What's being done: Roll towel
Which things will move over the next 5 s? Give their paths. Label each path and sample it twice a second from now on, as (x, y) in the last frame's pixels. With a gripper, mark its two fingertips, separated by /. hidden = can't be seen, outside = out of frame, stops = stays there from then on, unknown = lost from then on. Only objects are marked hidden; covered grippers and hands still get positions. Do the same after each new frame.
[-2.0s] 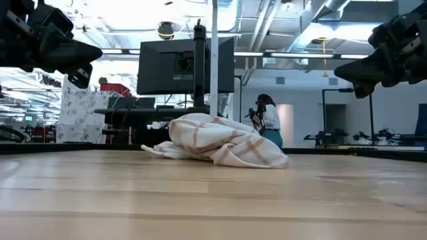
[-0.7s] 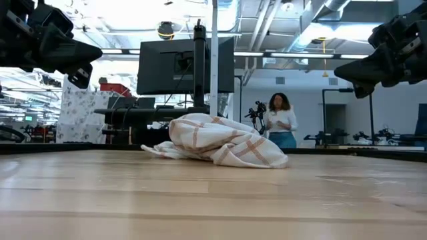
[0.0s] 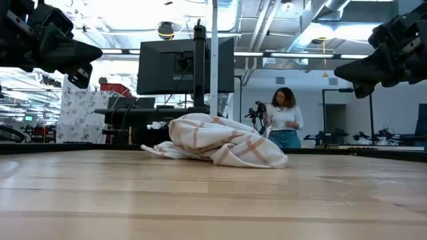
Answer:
white checked towel: (219, 141) (219, 141) (219, 141) (219, 141) (219, 141) (212, 135) (200, 126) (187, 116) (196, 120) (195, 117) (207, 100)
robot's left gripper: (99, 55)/(99, 55) (99, 53)/(99, 53) (129, 20)/(129, 20) (148, 115)/(148, 114) (169, 143)/(166, 146) (169, 140)/(169, 140) (180, 59)/(180, 59) (200, 24)/(200, 24) (215, 27)/(215, 27) (206, 15)/(206, 15) (180, 5)/(180, 5)
robot's right gripper: (335, 75)/(334, 76) (335, 75)/(334, 76) (335, 75)/(334, 76) (334, 74)/(333, 75) (335, 74)/(334, 75) (335, 75)/(334, 76) (332, 65)/(331, 67) (321, 26)/(320, 28) (246, 42)/(248, 50) (200, 47)/(198, 53) (235, 39)/(235, 39)

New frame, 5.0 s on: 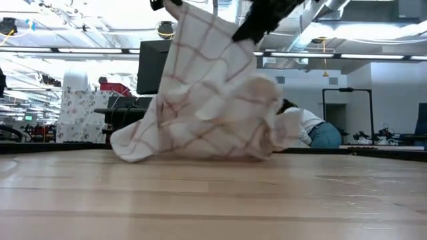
white checked towel: (207, 100) (238, 110) (269, 120) (294, 128) (294, 129) (294, 129) (258, 123) (230, 120) (228, 130) (225, 137) (223, 144)
robot's left gripper: (180, 5)/(180, 5) (183, 42)/(182, 36) (192, 89)/(193, 83) (205, 107)/(207, 103) (206, 121)/(208, 119) (197, 137)/(198, 137) (188, 36)/(188, 36) (147, 27)/(147, 27) (139, 78)/(139, 78) (147, 77)/(147, 77) (147, 79)/(147, 79)
robot's right gripper: (235, 39)/(235, 39) (286, 28)/(286, 28) (317, 48)/(317, 48) (319, 68)/(319, 68) (312, 69)/(312, 69) (314, 70)/(314, 70) (311, 51)/(311, 52) (304, 25)/(306, 42) (237, 87)/(245, 100) (188, 135)/(189, 136) (220, 176)/(220, 176)

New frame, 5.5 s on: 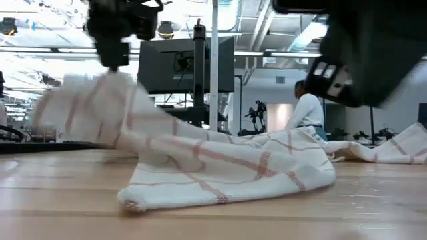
white checked towel: (220, 151) (217, 153) (215, 156) (225, 163) (245, 171) (256, 179) (237, 183) (217, 187) (215, 189) stops
robot's left gripper: (114, 73)/(113, 70) (108, 77)/(104, 70) (166, 123)/(168, 122) (167, 167)/(169, 169) (175, 131)/(178, 129) (107, 78)/(103, 72) (101, 165)/(100, 162) outside (151, 64)/(151, 57) (195, 120)/(197, 118) (202, 139)/(204, 139)
robot's right gripper: (368, 99)/(368, 99) (227, 87)/(228, 91) (204, 176)/(204, 176) (256, 203)/(256, 203) (361, 141)/(361, 141) (306, 89)/(306, 89) (266, 136)/(266, 136) (279, 157)/(279, 157) (262, 83)/(262, 83) (280, 160)/(280, 160) (277, 160)/(277, 160)

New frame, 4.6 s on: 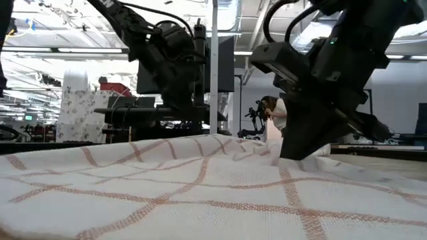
white checked towel: (213, 190) (214, 190) (216, 190) (218, 191) (219, 192) (219, 192) (219, 192) (220, 189) (222, 186) stops
robot's left gripper: (197, 120)/(199, 119) (199, 141)/(201, 142) (177, 143)/(177, 143) (189, 110)/(189, 110) (211, 122)/(214, 118) (194, 131)/(197, 125) (198, 113)/(203, 106) (202, 113)/(206, 106) (208, 110)/(210, 103) (236, 113)/(238, 109) (227, 159)/(228, 158)
robot's right gripper: (284, 162)/(284, 162) (274, 159)/(274, 159) (338, 192)/(338, 192) (393, 148)/(393, 148) (274, 119)/(274, 119) (263, 119)/(265, 120) (276, 156)/(272, 154) (271, 81)/(271, 81) (338, 110)/(340, 122) (376, 62)/(376, 87) (382, 66)/(378, 87)

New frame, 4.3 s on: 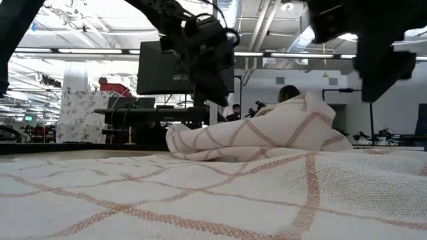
white checked towel: (223, 184) (222, 184) (222, 183) (222, 183) (220, 180) (218, 178) (218, 175) stops
robot's left gripper: (227, 103)/(227, 94) (228, 149)/(230, 147) (223, 161)/(223, 162) (227, 103)/(227, 103) (220, 66)/(220, 66) (215, 40)/(215, 40) (212, 13)/(212, 13) (211, 12)/(211, 12) (208, 15)/(208, 15) stops
robot's right gripper: (364, 72)/(368, 101) (386, 64)/(381, 86) (377, 68)/(375, 88) (342, 78)/(348, 92) (287, 71)/(297, 79) (275, 80)/(278, 88) (263, 132)/(262, 137) (271, 123)/(270, 125) (281, 100)/(281, 100) (287, 105)/(287, 112) (295, 117)/(290, 127)

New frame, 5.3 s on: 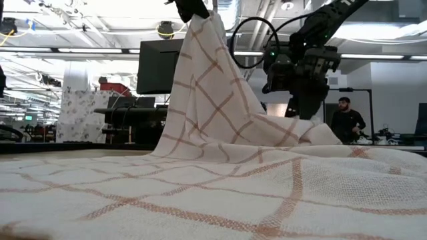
white checked towel: (218, 173) (228, 174) (238, 174) (242, 177) (242, 179) (239, 182) (231, 188) (222, 194) (219, 194) stops
robot's left gripper: (208, 16)/(208, 16) (204, 36)/(204, 36) (199, 74)/(200, 74) (181, 72)/(182, 68) (199, 95)/(202, 93) (193, 143)/(196, 143) (176, 147)/(181, 148) (198, 138)/(200, 137) (181, 151)/(183, 153) (182, 122)/(185, 122) (209, 62)/(213, 59)
robot's right gripper: (302, 123)/(301, 125) (282, 97)/(282, 97) (290, 100)/(292, 101) (281, 65)/(287, 77) (282, 79)/(295, 100) (286, 138)/(310, 158) (384, 163)/(405, 190) (349, 160)/(370, 184) (384, 154)/(407, 185) outside (376, 94)/(363, 106)

